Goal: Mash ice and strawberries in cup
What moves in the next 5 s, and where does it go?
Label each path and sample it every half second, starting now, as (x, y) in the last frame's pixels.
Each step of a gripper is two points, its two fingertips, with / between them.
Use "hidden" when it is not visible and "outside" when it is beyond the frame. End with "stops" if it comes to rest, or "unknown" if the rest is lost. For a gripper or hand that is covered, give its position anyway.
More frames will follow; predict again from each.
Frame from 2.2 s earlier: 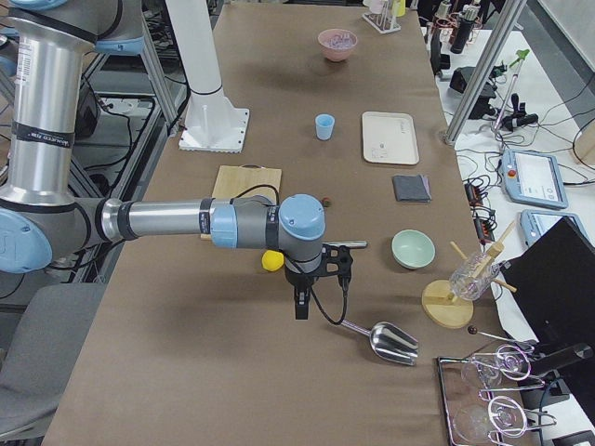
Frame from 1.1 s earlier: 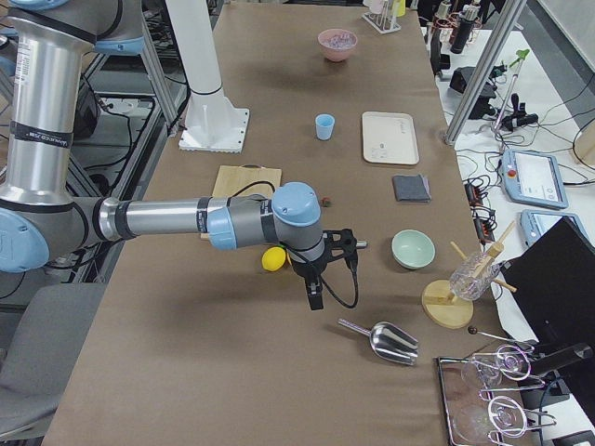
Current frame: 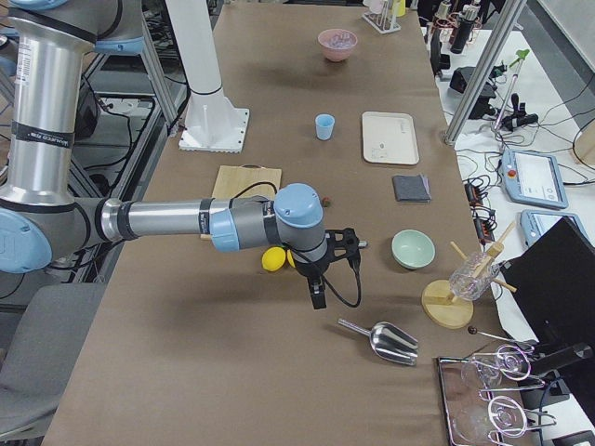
robot's left gripper: outside outside outside outside/(344, 2) (343, 10)/(345, 16) (338, 21)/(336, 25) (325, 36)/(323, 42) (324, 39)/(321, 45) (326, 42)/(324, 47) stops
robot's right gripper: (317, 272)/(322, 304) (320, 272)/(328, 304) (333, 251)/(337, 283) (339, 222)/(339, 250) stops

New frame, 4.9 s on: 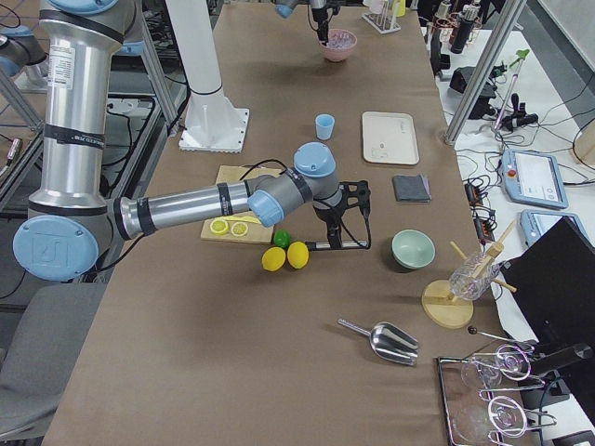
clear ice cube: hidden hidden (337, 41) (349, 49) (357, 63) (344, 93) (339, 100) (334, 107) (330, 111) hidden hidden
robot's left gripper: (327, 44)/(325, 48) (327, 45)/(326, 47) (339, 38)/(338, 40) (361, 36)/(361, 37) (361, 63)/(362, 63) (347, 95)/(348, 95) (329, 113)/(331, 114) (331, 113)/(332, 113) (332, 113)/(334, 113) (331, 113)/(333, 113) (326, 101)/(328, 106)

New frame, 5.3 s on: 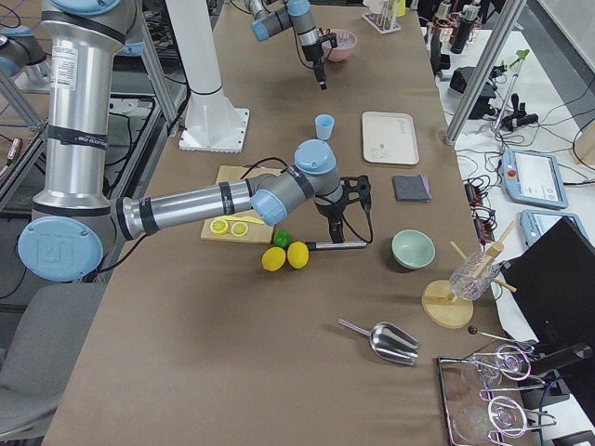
robot's left gripper: (325, 83)/(325, 91) (335, 57)/(332, 68) (341, 31)/(336, 42) (338, 23)/(332, 33) (334, 27)/(329, 36) (331, 35)/(326, 43) (329, 38)/(324, 46) (327, 41)/(322, 49) (328, 45)/(324, 52) stops

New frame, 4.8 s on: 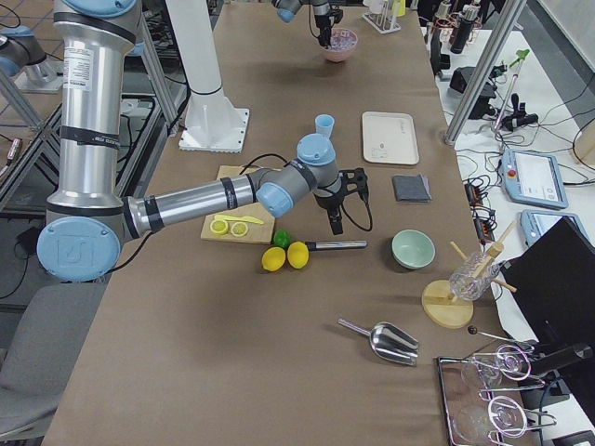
clear ice cube: hidden hidden (330, 46) (336, 55) (344, 67) (352, 79) (345, 91) (335, 105) hidden hidden hidden
robot's left gripper: (329, 49)/(327, 53) (329, 49)/(326, 53) (330, 47)/(327, 50) (341, 40)/(339, 43) (353, 40)/(352, 42) (354, 73)/(354, 74) (344, 98)/(346, 99) (332, 109)/(334, 110) (326, 113)/(328, 114) (324, 112)/(327, 113) (321, 107)/(324, 108)

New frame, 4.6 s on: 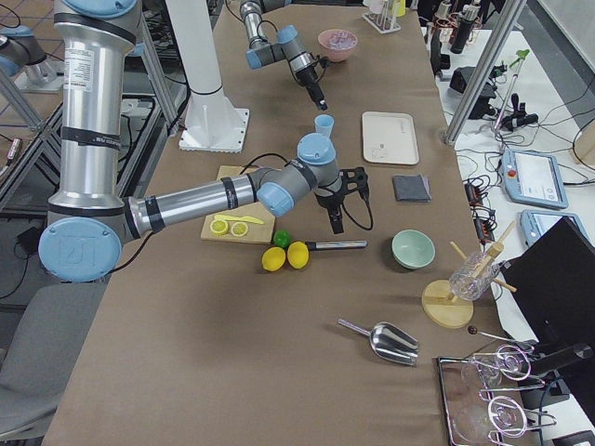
red strawberry: hidden hidden hidden (324, 202) (324, 202) (324, 202) (324, 202) (324, 202) (324, 202) (325, 198) (327, 179)
robot's left gripper: (323, 111)/(326, 111) (320, 100)/(322, 103) (327, 62)/(326, 72) (336, 18)/(332, 29) outside outside stops
robot's right gripper: (336, 206)/(340, 231) (339, 202)/(343, 227) (347, 180)/(349, 203) (342, 159)/(341, 179) (334, 150)/(333, 169) (331, 164)/(330, 182) (332, 178)/(333, 195) (329, 188)/(330, 205) (326, 193)/(327, 210) (326, 197)/(326, 205) (329, 180)/(330, 187)

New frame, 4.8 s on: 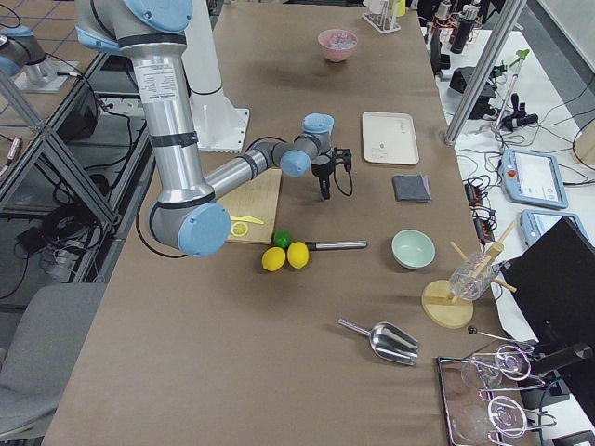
red strawberry: (326, 195) (329, 159) (331, 123) hidden hidden hidden hidden hidden hidden hidden hidden
robot's right gripper: (327, 192)/(327, 199) (335, 158)/(336, 165) (334, 117)/(335, 124) (330, 105)/(331, 112) (329, 110)/(330, 117) (325, 112)/(326, 121) (322, 115)/(323, 129) (338, 127)/(342, 142) (351, 152)/(357, 170) (359, 189)/(366, 208) (357, 226)/(363, 248)

